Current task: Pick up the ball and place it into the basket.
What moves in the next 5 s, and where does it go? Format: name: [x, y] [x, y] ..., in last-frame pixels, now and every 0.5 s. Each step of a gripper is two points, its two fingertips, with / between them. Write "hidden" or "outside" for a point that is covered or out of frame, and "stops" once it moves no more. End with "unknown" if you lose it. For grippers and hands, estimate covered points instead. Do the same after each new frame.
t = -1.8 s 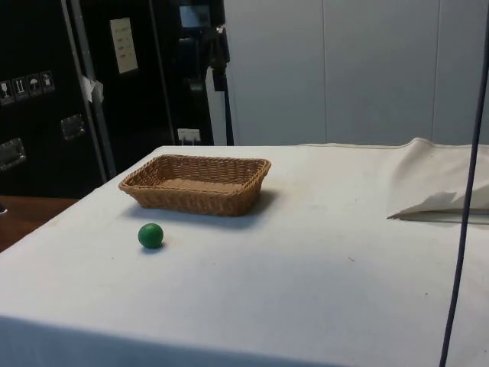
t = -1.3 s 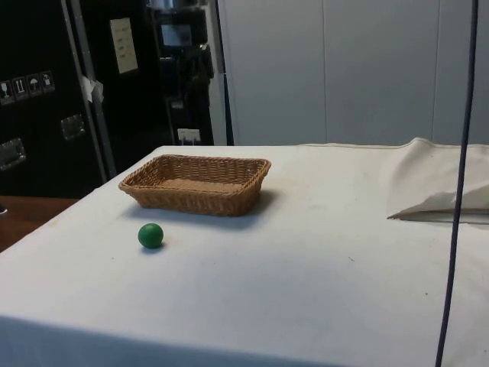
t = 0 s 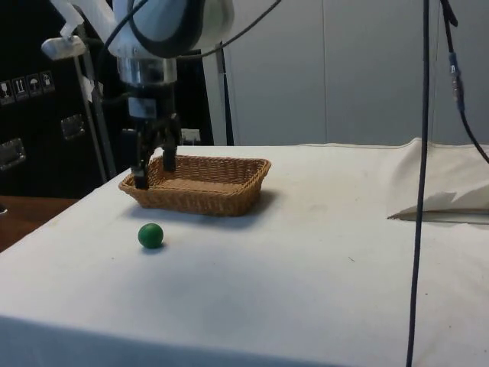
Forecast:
green ball: [151, 236] [151, 236] [151, 236] [150, 237] [148, 229] [145, 214] [143, 193] [144, 167] [149, 146] [159, 133] [175, 136]
black robot gripper: [142, 187]/[170, 170] [134, 215]/[162, 196] [132, 239]/[160, 218] [135, 247]/[158, 230] [136, 239]/[154, 224] [135, 223]/[152, 210] [134, 202]/[150, 189] [135, 174]/[151, 163] [139, 152]/[155, 142] [150, 139]/[166, 130] [167, 142]/[181, 133]

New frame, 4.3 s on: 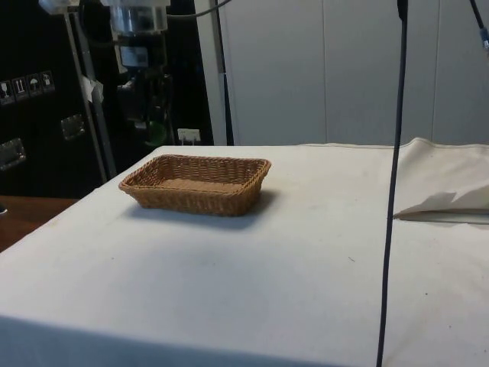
green ball: [154, 134] [168, 132] [185, 141] [196, 156] [202, 174] [206, 182] [216, 179] [218, 176] stops
black robot gripper: [144, 139]/[160, 130] [160, 138]/[174, 129] [178, 147]/[191, 138] [190, 163]/[202, 153] [197, 180]/[208, 171] [193, 183]/[213, 169] [190, 170]/[212, 156] [190, 152]/[209, 139] [193, 144]/[210, 131] [197, 139]/[212, 125] [209, 137]/[221, 125]

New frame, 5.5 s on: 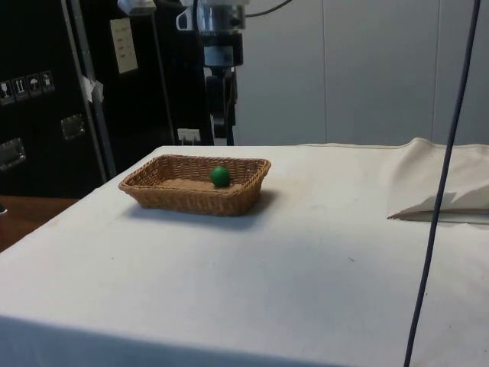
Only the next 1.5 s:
black robot gripper: [220, 135]/[230, 124] [227, 132]/[238, 119] [225, 116]/[238, 103] [222, 96]/[238, 85]

